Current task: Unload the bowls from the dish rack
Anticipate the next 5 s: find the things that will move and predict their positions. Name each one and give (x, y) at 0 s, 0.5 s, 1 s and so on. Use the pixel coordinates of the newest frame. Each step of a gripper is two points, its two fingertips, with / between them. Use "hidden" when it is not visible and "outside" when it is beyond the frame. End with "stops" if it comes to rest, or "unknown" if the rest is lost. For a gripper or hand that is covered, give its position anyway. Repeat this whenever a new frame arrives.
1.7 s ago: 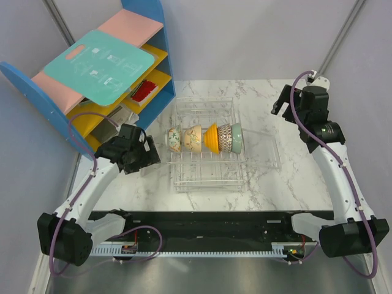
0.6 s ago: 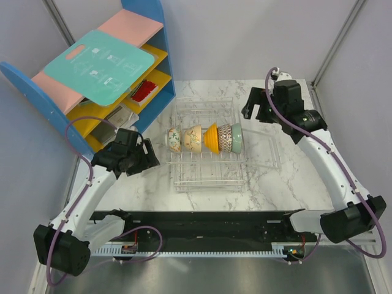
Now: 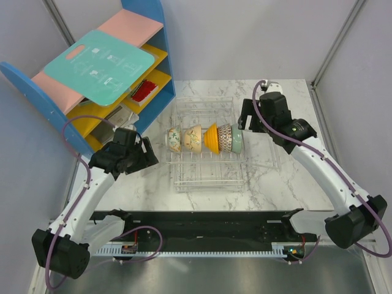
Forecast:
teal plastic board: (100, 67) (100, 67) (100, 67) (100, 67) (100, 67) (100, 67) (102, 65) (107, 62) (111, 59) stops
robot's left gripper: (140, 168)/(157, 161) (137, 169)/(155, 162) (138, 169)/(155, 163) (139, 168)/(156, 161) (138, 167)/(156, 161) (139, 168)/(156, 161) (139, 167)/(157, 160) (144, 142)/(161, 136) (164, 135)/(183, 134) (165, 131)/(184, 132) (163, 134)/(178, 136)
robot's right gripper: (240, 120)/(261, 122) (247, 127)/(269, 131) (242, 129)/(262, 133) (239, 133)/(258, 137) (239, 129)/(259, 133) (240, 123)/(260, 127) (237, 128)/(256, 131) (236, 126)/(256, 130) (237, 126)/(258, 129) stops

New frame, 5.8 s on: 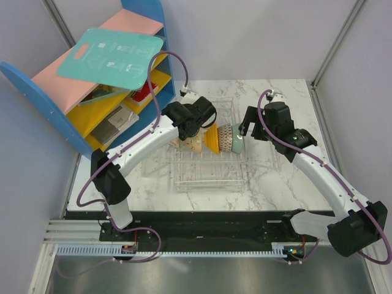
white bowl with orange flower pattern: (176, 136) (177, 138) (177, 140) (186, 133) (192, 125) (202, 121) (213, 121) (216, 121) (217, 122) (228, 119) (267, 110)
robot's left gripper: (166, 129)/(175, 131) (168, 131)/(175, 133) (170, 133)/(176, 135) (169, 120)/(175, 123) (172, 114)/(176, 116) (187, 109)/(187, 109) (200, 111)/(200, 111) (204, 112)/(204, 112) (204, 113)/(204, 113) (194, 110)/(210, 114) (186, 112)/(203, 114)
robot's right gripper: (241, 126)/(261, 131) (241, 126)/(261, 130) (241, 126)/(261, 130) (241, 126)/(261, 130) (241, 125)/(262, 129) (238, 122)/(259, 124) (228, 113)/(245, 116) (220, 116)/(233, 118) (224, 121)/(225, 121) (231, 117)/(232, 117) (271, 109)/(272, 109)

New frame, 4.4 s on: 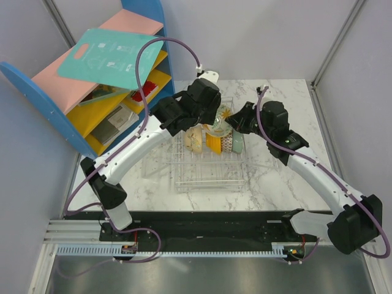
white bowl with orange flower pattern: (219, 121) (257, 112) (281, 114) (286, 127) (288, 136) stops
robot's left gripper: (197, 110)/(212, 114) (195, 108)/(211, 111) (172, 118)/(189, 120) (166, 127)/(182, 129) (163, 130)/(179, 131) (164, 131)/(180, 132) (172, 130)/(189, 132) (179, 125)/(196, 127) (191, 126)/(208, 130) (194, 131)/(202, 134) (195, 131)/(201, 134)
robot's right gripper: (227, 118)/(228, 119) (250, 110)/(251, 111) (295, 118)/(296, 118) (304, 136)/(304, 136) (300, 146)/(300, 147) (292, 144)/(300, 155) (293, 138)/(305, 154) (291, 137)/(303, 154) (286, 136)/(299, 152) (284, 135)/(296, 150) (280, 137)/(293, 152)

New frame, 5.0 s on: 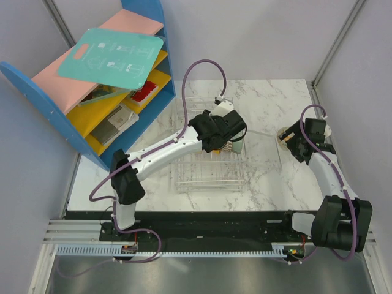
robot's left gripper: (195, 131)/(201, 134) (196, 131)/(201, 133) (196, 130)/(201, 132) (196, 129)/(200, 130) (194, 128)/(204, 132) (195, 130)/(203, 134) (192, 132)/(193, 132) (190, 130)/(190, 130) stops
robot's right gripper: (280, 137)/(293, 152) (278, 138)/(290, 153) (276, 135)/(288, 149) (274, 131)/(286, 145) (274, 131)/(286, 144) (273, 132)/(285, 146) (271, 135)/(283, 148) (269, 132)/(281, 145) stops

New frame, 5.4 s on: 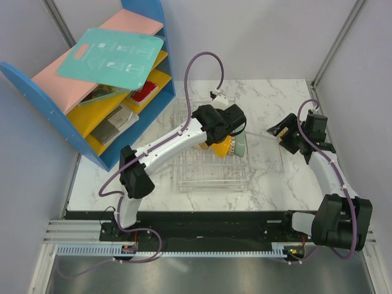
beige painted bowl: (202, 137) (201, 134) (194, 125) (195, 115) (210, 113) (223, 115) (229, 115) (229, 115) (227, 116) (227, 115) (231, 113)
robot's left gripper: (191, 127)/(191, 127) (189, 124)/(189, 125) (176, 115)/(177, 115) (175, 104)/(175, 105) (199, 99)/(200, 100) (212, 103)/(213, 103) (217, 103)/(218, 104) (218, 103)/(219, 104) (217, 106)/(218, 106) (214, 101)/(219, 103) (202, 99)/(219, 104)
robot's right gripper: (269, 130)/(280, 142) (269, 130)/(280, 143) (268, 131)/(280, 143) (268, 126)/(278, 138) (259, 112)/(271, 123) (245, 110)/(258, 119) (240, 105)/(252, 113) (234, 109)/(243, 114) (237, 112)/(239, 113) (236, 113)/(236, 113) (241, 114)/(241, 114)

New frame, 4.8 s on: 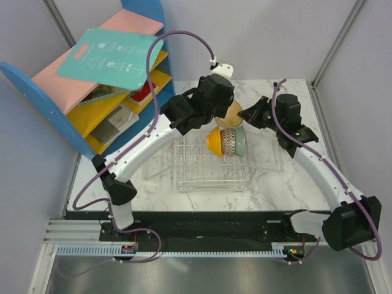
beige painted bowl: (229, 114) (235, 112) (272, 109) (285, 121) (290, 133) (290, 136) stops
robot's left gripper: (208, 100)/(223, 105) (189, 99)/(207, 102) (165, 104)/(183, 104) (162, 111)/(180, 111) (158, 116)/(176, 116) (155, 118)/(172, 118) (159, 120)/(176, 121) (167, 119)/(184, 121) (199, 119)/(215, 125) (209, 125)/(224, 132) (209, 134)/(221, 141)
robot's right gripper: (240, 113)/(240, 113) (248, 113)/(248, 113) (287, 114)/(287, 114) (299, 128)/(299, 128) (304, 140)/(304, 140) (303, 141)/(303, 141) (302, 140)/(305, 143) (299, 133)/(308, 144) (288, 129)/(297, 140) (280, 137)/(288, 148) (278, 137)/(286, 147)

